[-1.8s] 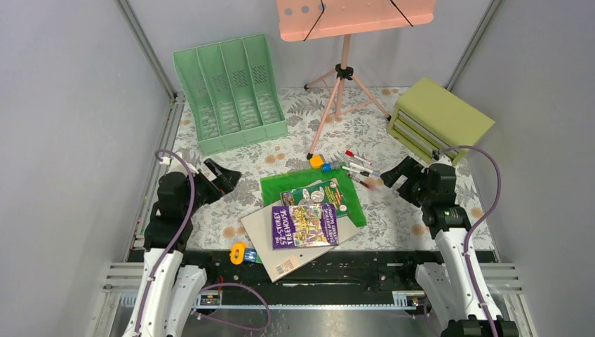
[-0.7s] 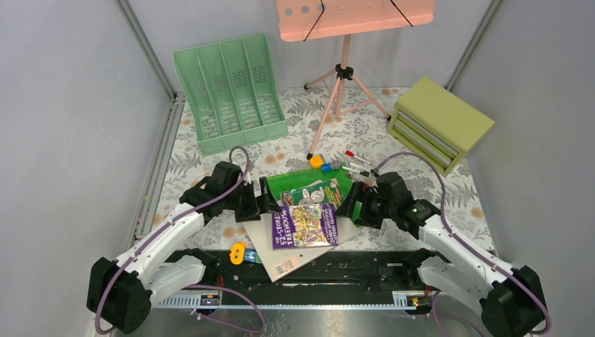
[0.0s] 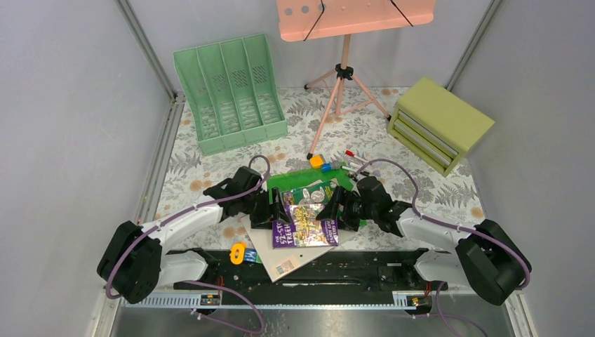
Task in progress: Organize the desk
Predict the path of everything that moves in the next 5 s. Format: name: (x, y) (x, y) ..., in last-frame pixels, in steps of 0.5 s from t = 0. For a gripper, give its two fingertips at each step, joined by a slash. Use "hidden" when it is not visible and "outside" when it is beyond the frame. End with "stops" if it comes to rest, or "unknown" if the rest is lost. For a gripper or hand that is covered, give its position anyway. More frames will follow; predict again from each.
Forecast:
purple paperback book: (305, 226) (302, 220) (311, 211) (317, 203) (313, 198) (310, 193) (309, 192) (303, 190) (286, 189) (270, 188) (263, 176)
robot's left gripper: (276, 227)/(291, 223) (270, 221)/(287, 216) (242, 189)/(267, 187) (267, 208)/(285, 205) (283, 207)/(290, 204) (287, 201)/(290, 199) (290, 202)/(291, 201) (288, 201)/(289, 200) (266, 193)/(269, 193) (254, 200)/(258, 199) (247, 185)/(253, 185)
robot's right gripper: (316, 218)/(331, 226) (318, 214)/(320, 216) (332, 198)/(335, 199) (334, 199)/(337, 200) (331, 194)/(333, 195) (329, 189)/(331, 191) (328, 189)/(330, 190) (324, 191)/(338, 198) (336, 203)/(355, 208) (348, 203)/(372, 204) (350, 194)/(374, 194)

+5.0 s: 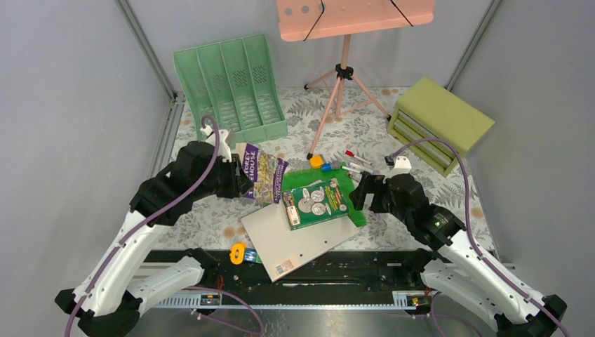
purple paperback book: (262, 174) (259, 162) (261, 150) (250, 127) (233, 111) (220, 102) (208, 88) (207, 91) (210, 98) stops
robot's left gripper: (247, 183)/(252, 183) (244, 172)/(250, 173) (249, 160)/(254, 160) (239, 135)/(244, 134) (224, 120)/(229, 118) (209, 110)/(214, 107) (201, 99)/(206, 95) (198, 94)/(202, 90) (197, 109)/(202, 106) (205, 110)/(210, 108) (206, 102)/(211, 100)

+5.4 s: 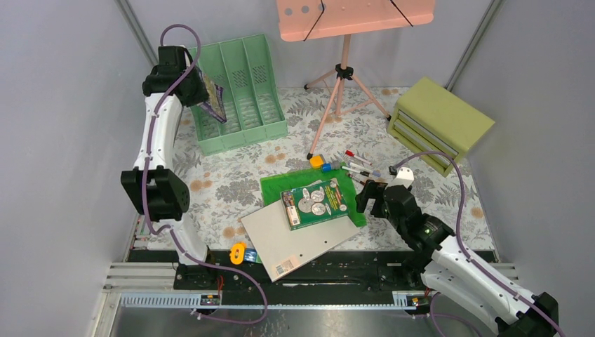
purple paperback book: (210, 97) (214, 101) (218, 106) stops
robot's left gripper: (201, 100)/(206, 98) (208, 103)/(212, 100) (211, 108)/(215, 105) (199, 108)/(216, 101) (191, 98)/(211, 89) (206, 128)/(227, 120) (234, 188)/(251, 180) (257, 198)/(271, 190) (272, 203)/(286, 196) (280, 209)/(293, 204) (275, 218)/(289, 212)
robot's right gripper: (357, 196)/(381, 199) (356, 198)/(381, 200) (355, 197)/(380, 199) (355, 197)/(380, 199) (355, 197)/(380, 199) (356, 196)/(381, 198) (356, 196)/(381, 198) (355, 197)/(380, 199) (353, 199)/(378, 200) (350, 196)/(373, 199) (340, 199)/(359, 202)

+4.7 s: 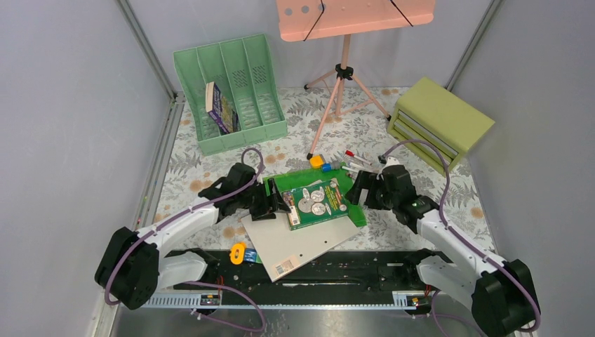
green paperback book: (314, 204) (314, 204) (313, 203) (316, 201) (320, 198) (319, 198) (318, 198) (320, 196) (325, 193) (329, 190) (332, 188)
robot's left gripper: (276, 216)/(290, 210) (277, 218)/(290, 212) (285, 216)/(297, 211) (287, 211)/(299, 206) (297, 189)/(309, 185) (284, 209)/(299, 204) (283, 210)/(298, 206) (290, 205)/(303, 200) (299, 186)/(310, 181) (316, 172)/(328, 169) (328, 168)/(341, 166)
robot's right gripper: (346, 195)/(368, 199) (337, 198)/(354, 201) (338, 200)/(345, 201) (340, 199)/(345, 200) (338, 200)/(344, 201) (341, 193)/(359, 197) (336, 198)/(350, 203) (336, 198)/(347, 203) stops

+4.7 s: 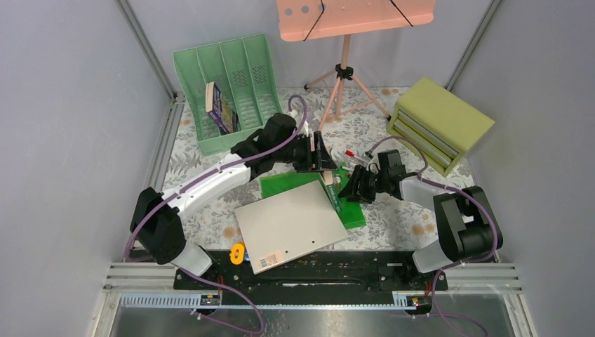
green paperback book: (331, 189) (334, 187) (336, 184) (336, 178) (336, 184) (334, 186) (332, 185) (332, 180) (307, 178) (273, 177) (260, 179)
robot's left gripper: (324, 170)/(337, 167) (338, 167)/(351, 166) (340, 164)/(354, 163) (315, 151)/(335, 151) (322, 169)/(344, 169) (329, 165)/(344, 166) (324, 164)/(334, 166) (329, 165)/(334, 167) (274, 144)/(278, 143) (238, 168)/(243, 167) (243, 176)/(248, 175)
robot's right gripper: (338, 195)/(346, 199) (339, 194)/(348, 199) (342, 193)/(352, 199) (342, 191)/(352, 198) (341, 191)/(352, 198) (341, 191)/(352, 199) (340, 192)/(351, 200) (340, 192)/(351, 200) (340, 189)/(351, 197) (339, 188)/(352, 197) (344, 188)/(358, 196)

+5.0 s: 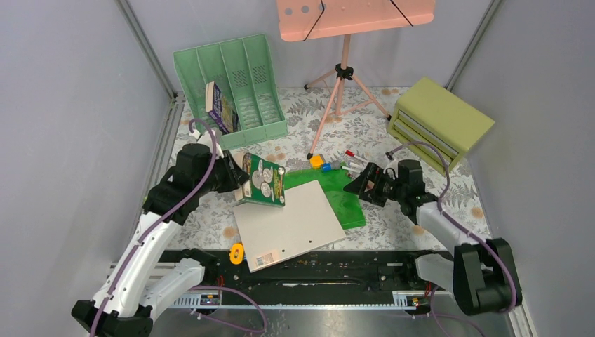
green paperback book: (260, 180) (264, 182) (264, 183) (260, 169) (254, 155) (246, 143) (249, 122) (238, 101) (226, 94) (215, 91) (214, 92)
robot's left gripper: (243, 176)/(248, 175) (246, 179)/(251, 178) (248, 179)/(253, 178) (247, 161)/(253, 160) (239, 152)/(244, 151) (231, 141)/(237, 141) (238, 117)/(244, 117) (229, 96)/(234, 95) (208, 90)/(213, 88) (197, 92)/(202, 89) (197, 90)/(202, 87)

